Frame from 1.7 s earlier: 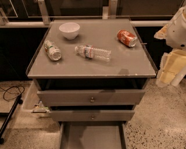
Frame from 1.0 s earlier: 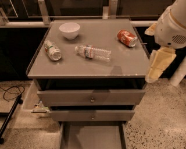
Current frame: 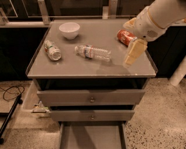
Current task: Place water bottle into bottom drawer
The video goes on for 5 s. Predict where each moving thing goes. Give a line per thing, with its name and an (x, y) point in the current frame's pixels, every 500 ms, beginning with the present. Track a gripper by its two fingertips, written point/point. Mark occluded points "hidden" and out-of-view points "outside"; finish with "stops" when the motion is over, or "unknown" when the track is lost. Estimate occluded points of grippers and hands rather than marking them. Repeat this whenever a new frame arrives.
clear plastic water bottle: (94, 53) (94, 53) (94, 53) (94, 53) (94, 53) (94, 53) (93, 53) (93, 53) (93, 53) (95, 56) (101, 60)
robot gripper with yellow fingers: (126, 66)/(124, 26) (119, 65)/(118, 27) (113, 63)/(112, 29) (105, 65)/(106, 35) (100, 67)/(102, 39) (96, 66)/(98, 42) (94, 63)/(97, 46) (94, 60)/(96, 47) (94, 59)/(96, 47) (96, 62)/(98, 50) (102, 67)/(103, 53)

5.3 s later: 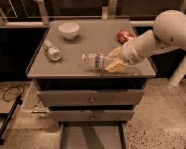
clear plastic water bottle: (105, 62) (114, 72) (122, 88) (122, 99) (123, 110) (117, 118) (113, 127) (112, 130) (112, 131) (111, 131) (108, 132)
robot gripper with yellow fingers: (106, 70)/(108, 56) (115, 81)/(117, 65) (123, 98)/(126, 81) (123, 108)/(126, 93) (123, 119)/(126, 104) (118, 126)/(120, 113) (115, 135)/(117, 123) (113, 137)/(116, 126) (113, 138)/(116, 127) (112, 138)/(115, 127) (109, 138)/(112, 128)

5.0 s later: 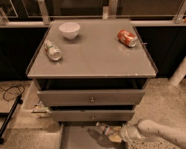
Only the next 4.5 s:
clear plastic water bottle: (108, 132) (107, 132) (105, 135) (103, 137) (101, 135) (100, 133) (101, 133) (100, 133) (100, 133) (99, 134)
robot gripper with yellow fingers: (109, 138)/(112, 128) (107, 138)/(110, 129) (105, 140)/(108, 132) (103, 142)/(106, 133) (102, 140)/(105, 131) (101, 138)/(104, 130) (101, 139)/(104, 130) (100, 139)/(104, 130) (100, 139)/(103, 131) (99, 140)/(103, 131)

